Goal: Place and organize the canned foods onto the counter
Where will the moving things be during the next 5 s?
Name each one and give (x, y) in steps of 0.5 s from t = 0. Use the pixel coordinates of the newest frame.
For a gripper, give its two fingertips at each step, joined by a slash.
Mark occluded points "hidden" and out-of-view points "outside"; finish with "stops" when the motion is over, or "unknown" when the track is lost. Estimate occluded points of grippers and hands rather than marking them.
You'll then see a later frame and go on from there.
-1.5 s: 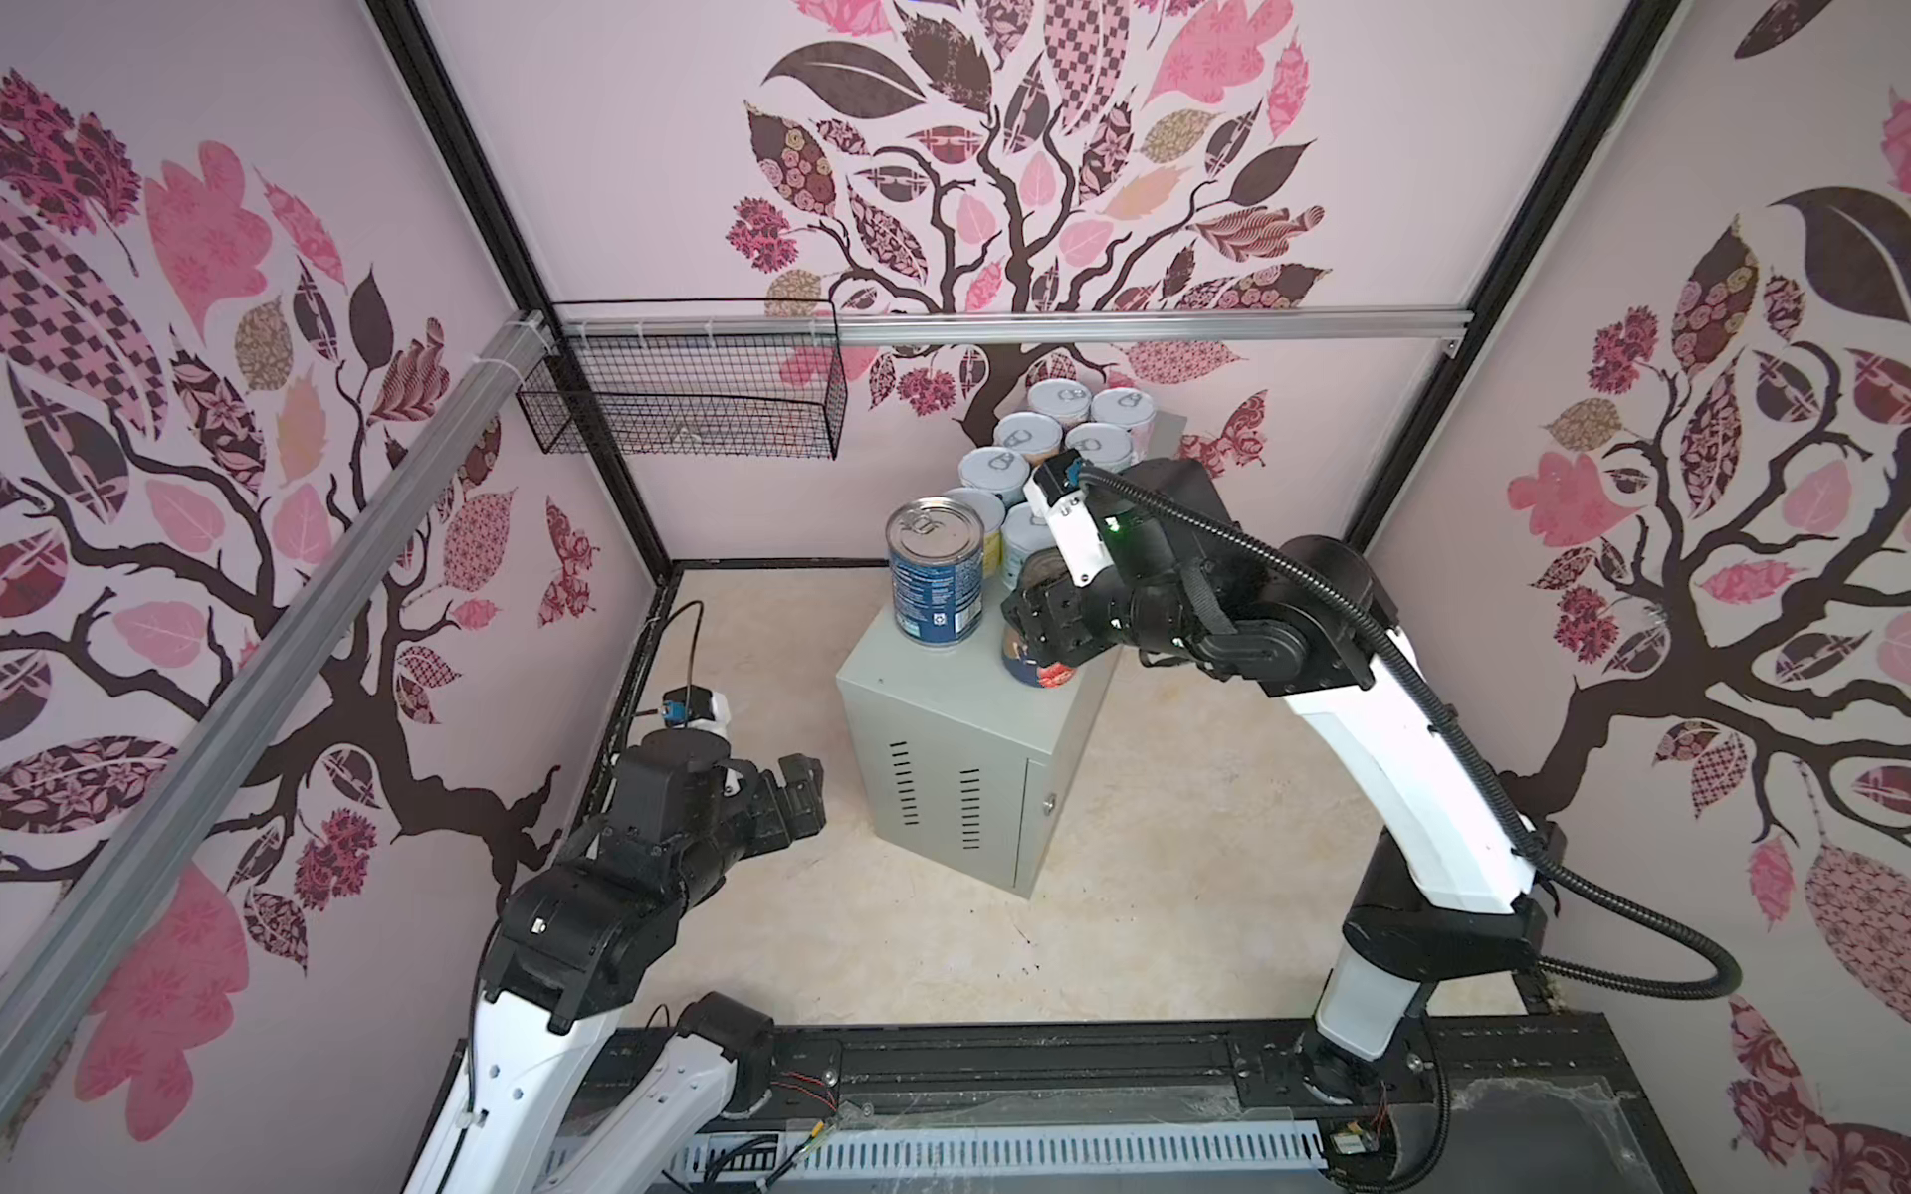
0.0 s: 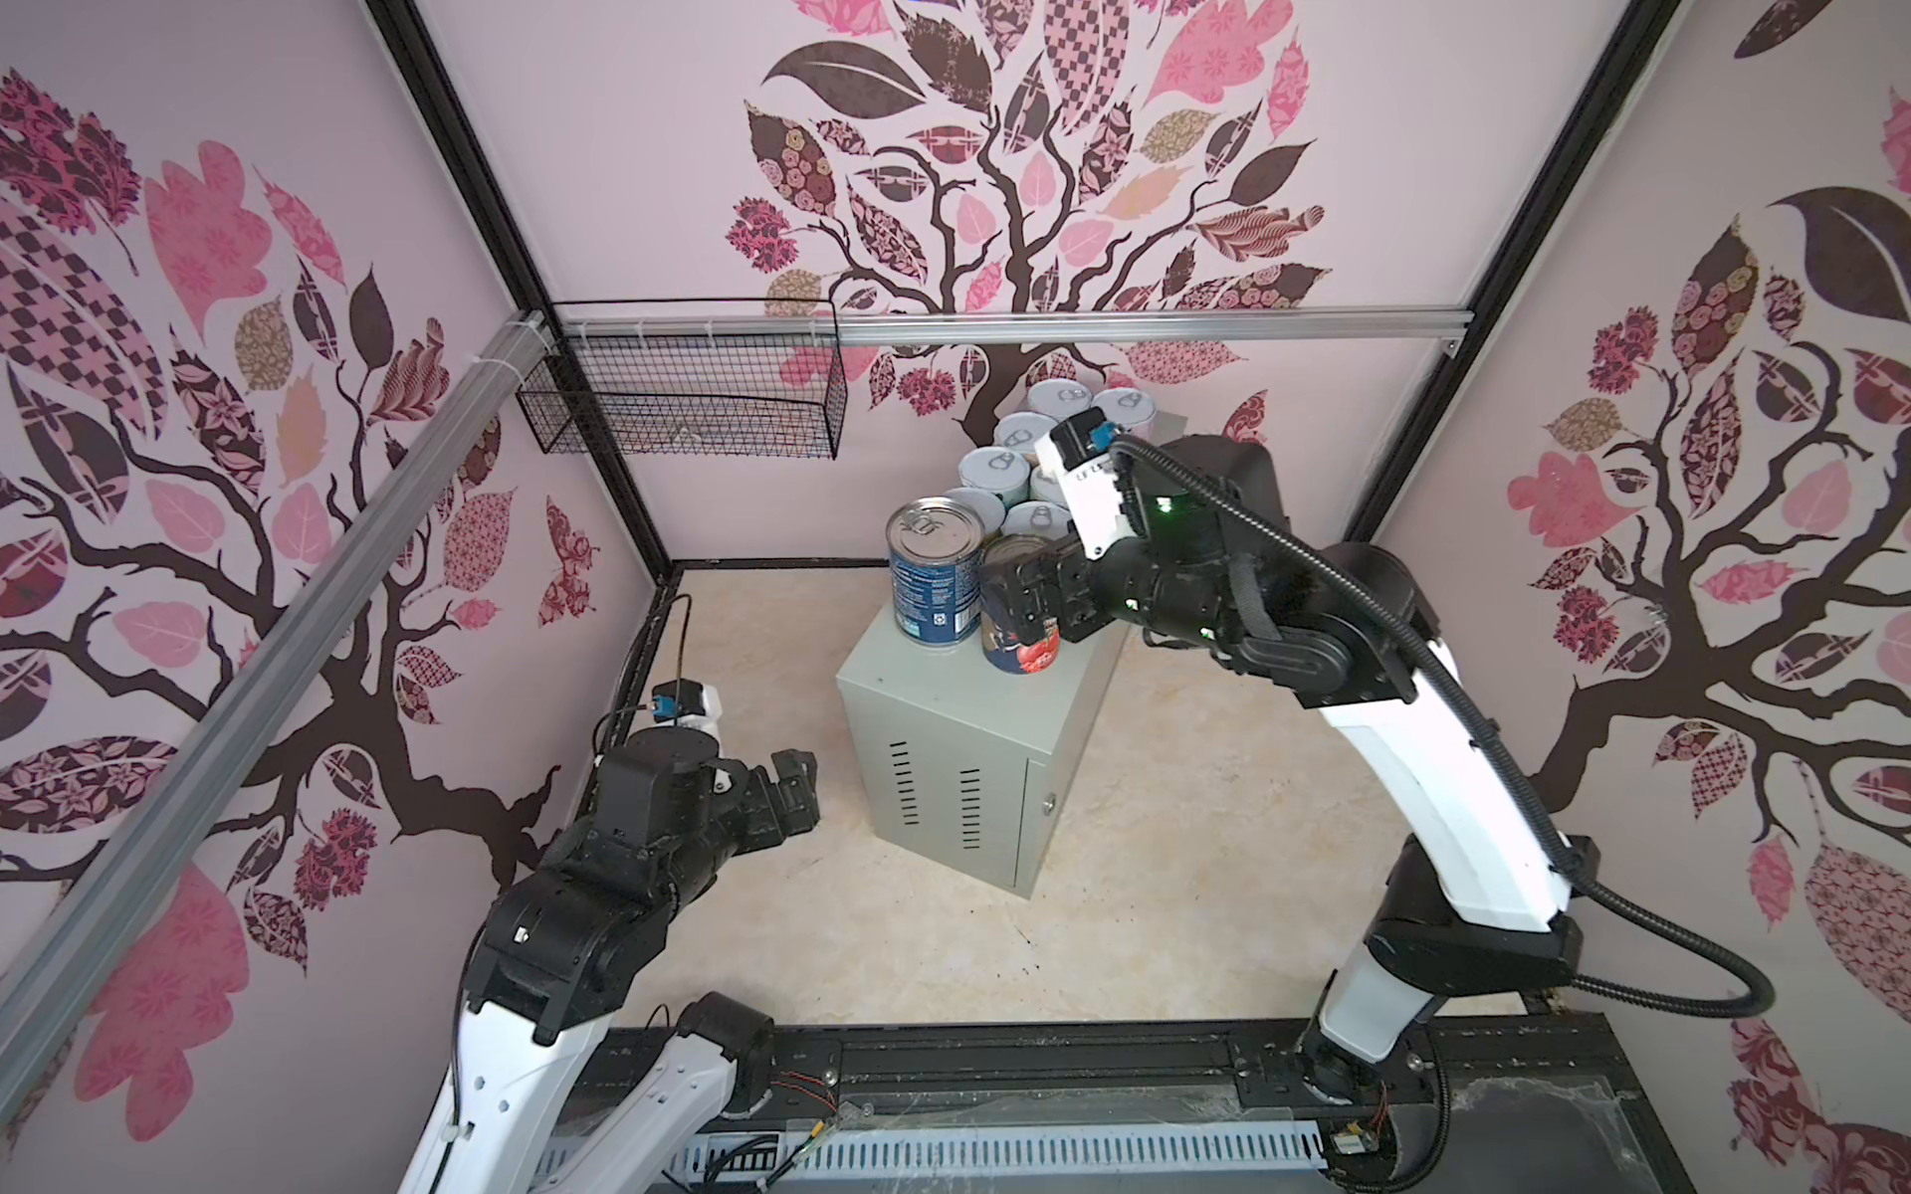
left gripper: (779, 755)/(812, 758) (776, 756)/(808, 759) (772, 758)/(805, 761) (765, 760)/(798, 762) (756, 762)/(788, 763) (737, 776)/(770, 773) (767, 769)/(795, 783) (748, 747)/(776, 775) (736, 716)/(766, 745) (734, 689)/(769, 713) (726, 675)/(769, 681)
right gripper: (997, 615)/(1024, 561) (1020, 625)/(1047, 579) (1042, 635)/(1069, 596) (1063, 647)/(1097, 612) (1083, 662)/(1129, 628) (1126, 701)/(1185, 669) (1168, 759)/(1213, 748) (1196, 746)/(1234, 738) (1203, 718)/(1246, 709) (1203, 701)/(1262, 697) (1211, 701)/(1286, 703)

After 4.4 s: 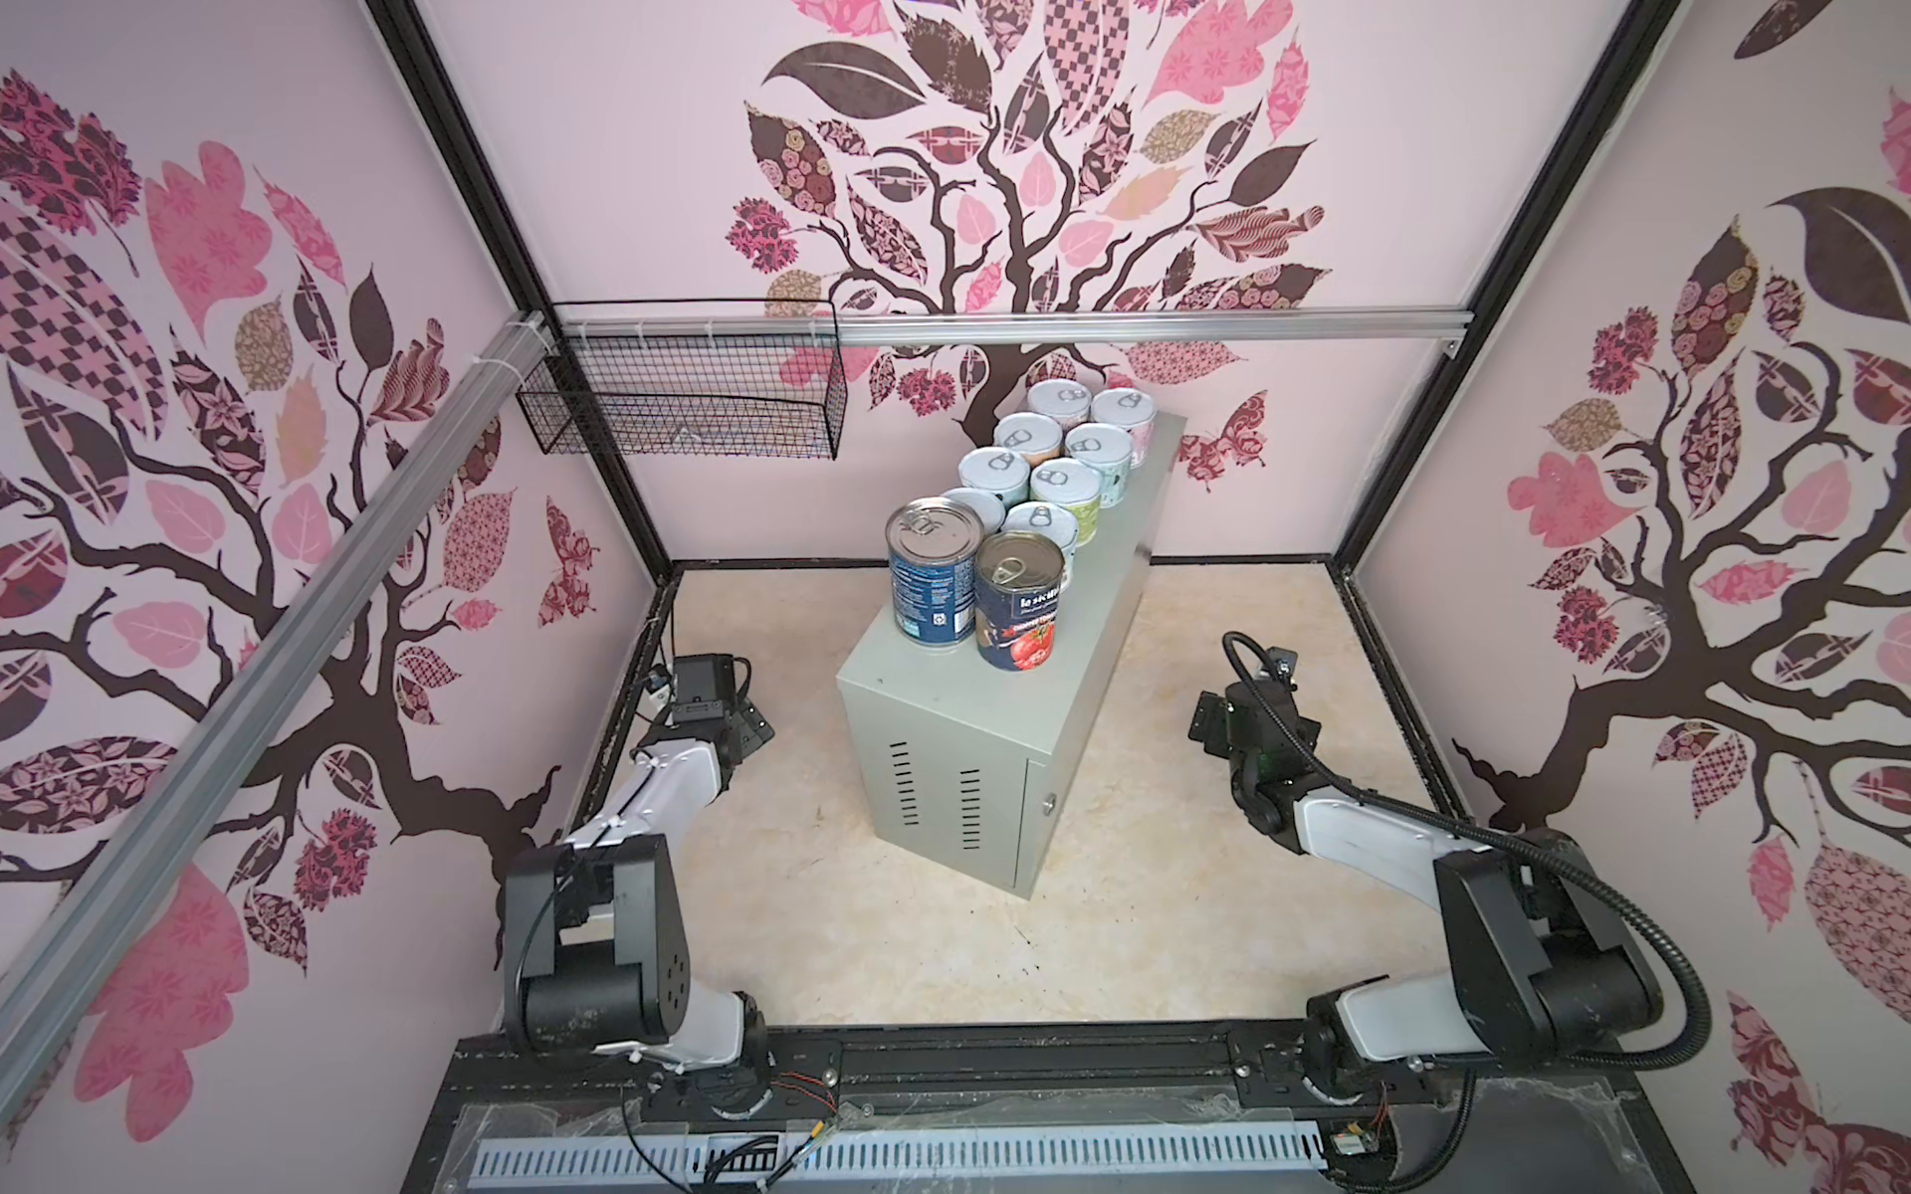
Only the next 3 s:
left gripper: (737, 696)/(770, 725) (726, 672)/(767, 679) (726, 687)/(778, 689) (728, 701)/(790, 702) (731, 707)/(797, 710) stops
right gripper: (1200, 701)/(1254, 696) (1210, 701)/(1285, 702) (1215, 706)/(1292, 708) (1230, 728)/(1303, 727) (1227, 737)/(1299, 734) (1229, 713)/(1298, 708) (1230, 707)/(1299, 701)

